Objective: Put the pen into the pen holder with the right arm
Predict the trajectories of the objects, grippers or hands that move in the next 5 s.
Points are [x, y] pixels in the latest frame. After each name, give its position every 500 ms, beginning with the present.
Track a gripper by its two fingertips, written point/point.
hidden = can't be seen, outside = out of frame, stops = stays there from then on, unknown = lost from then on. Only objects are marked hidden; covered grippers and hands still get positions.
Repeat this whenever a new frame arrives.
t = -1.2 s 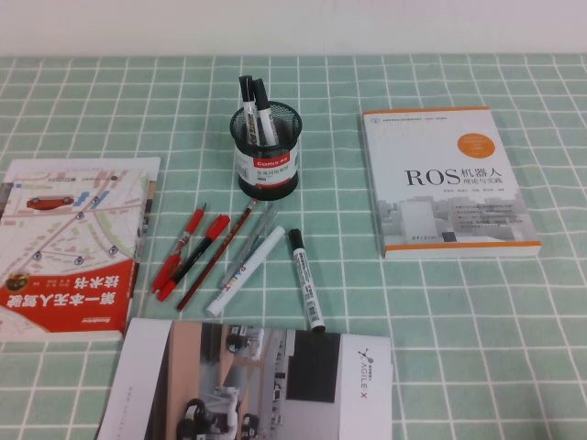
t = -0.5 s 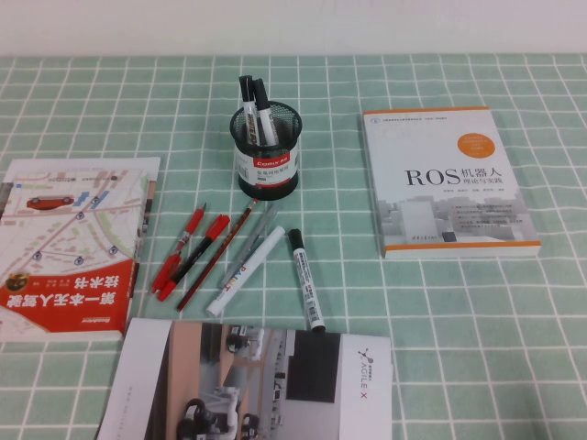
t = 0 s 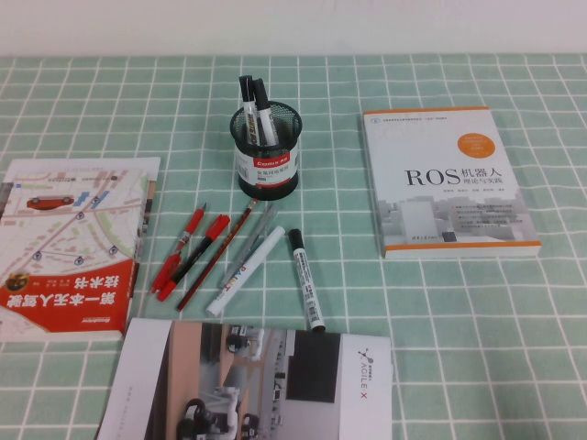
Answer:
black-capped whiteboard marker: [307, 280] [307, 280] [307, 280] [307, 280] [307, 280] [307, 280] [312, 281] [332, 261] [297, 154] [277, 74] [279, 75]
robot's right gripper: outside outside outside [550, 292]/[550, 292] [355, 264]/[357, 263] [288, 261]/[312, 256] [298, 268]/[316, 263] [321, 258]/[331, 254] [281, 135]/[293, 132] [274, 34]/[286, 32] [264, 61]/[275, 59]

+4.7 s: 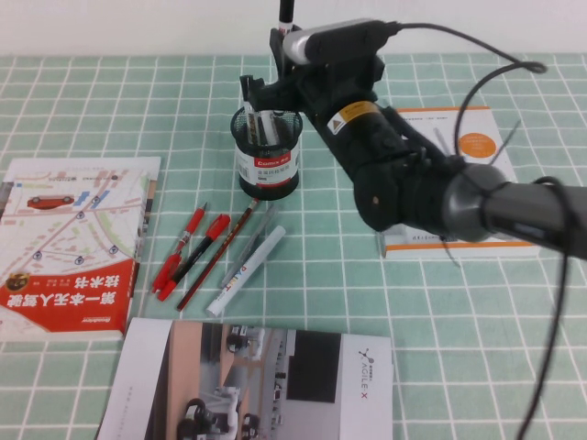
black-capped whiteboard marker: [283, 60] [276, 84] [268, 108] [265, 117] stops
robot's right gripper: [273, 38]/[284, 36] [265, 75]/[275, 73] [261, 87]/[276, 82] [248, 95]/[268, 89] [258, 87]/[258, 87] [417, 216]/[418, 216] [498, 326]/[498, 326] outside outside outside outside

